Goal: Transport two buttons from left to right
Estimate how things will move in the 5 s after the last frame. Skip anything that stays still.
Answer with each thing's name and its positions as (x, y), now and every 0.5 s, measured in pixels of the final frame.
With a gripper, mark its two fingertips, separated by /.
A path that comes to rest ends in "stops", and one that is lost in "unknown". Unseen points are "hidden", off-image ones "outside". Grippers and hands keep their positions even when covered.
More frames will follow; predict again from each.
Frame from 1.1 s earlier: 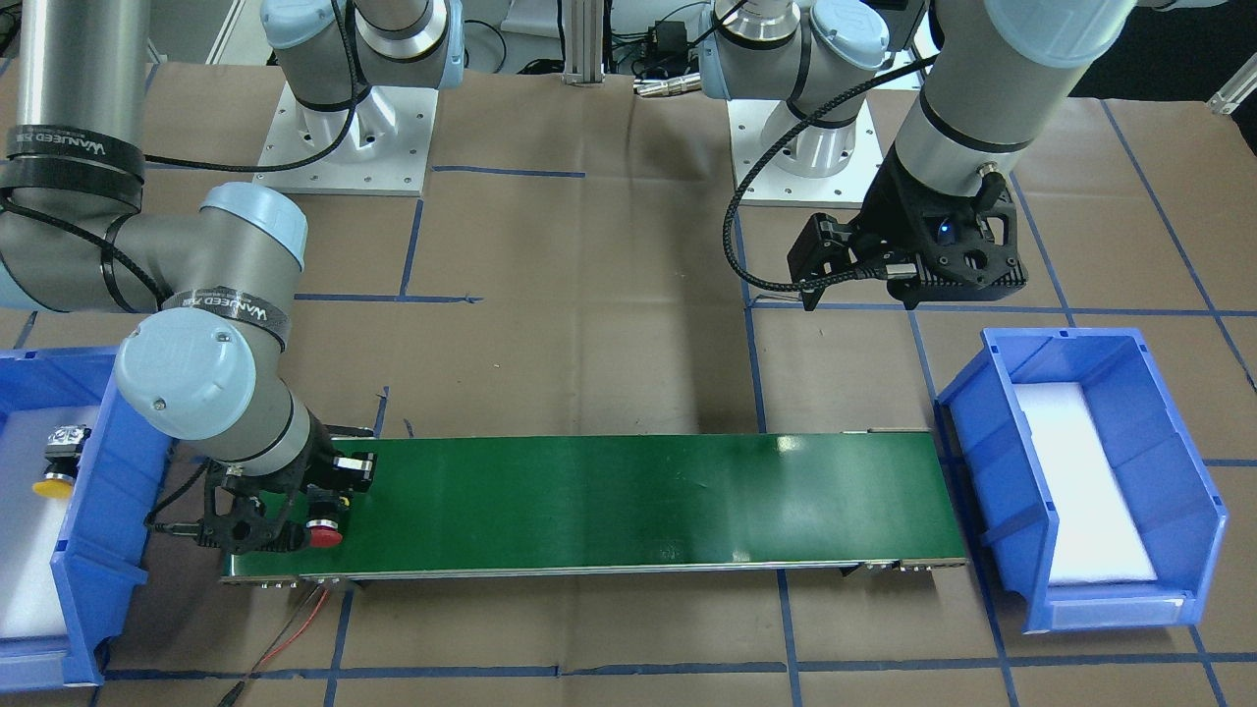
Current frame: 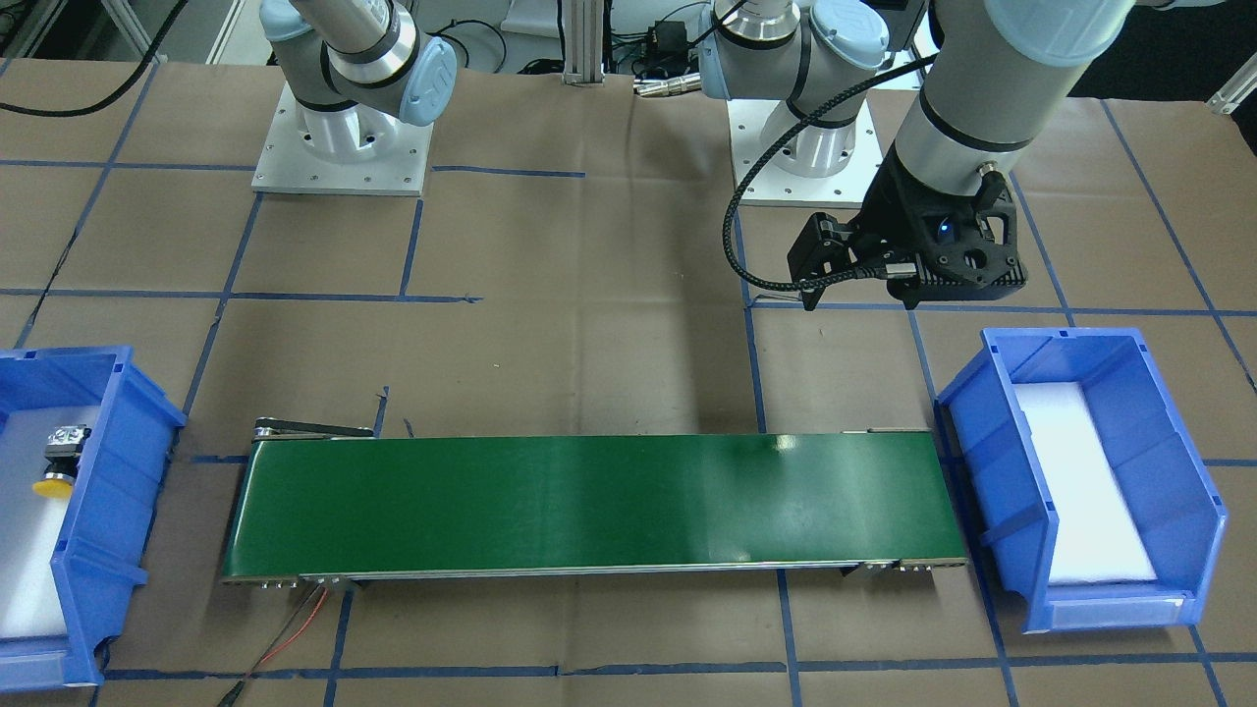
robot's right gripper: outside outside (39, 541)/(2, 544) (55, 545)/(19, 548) (64, 547)/outside (12, 519)/outside (66, 415)/outside (319, 350)/(214, 348) (426, 281)/(327, 279) (378, 255)/(284, 248) (373, 253)/(278, 245)

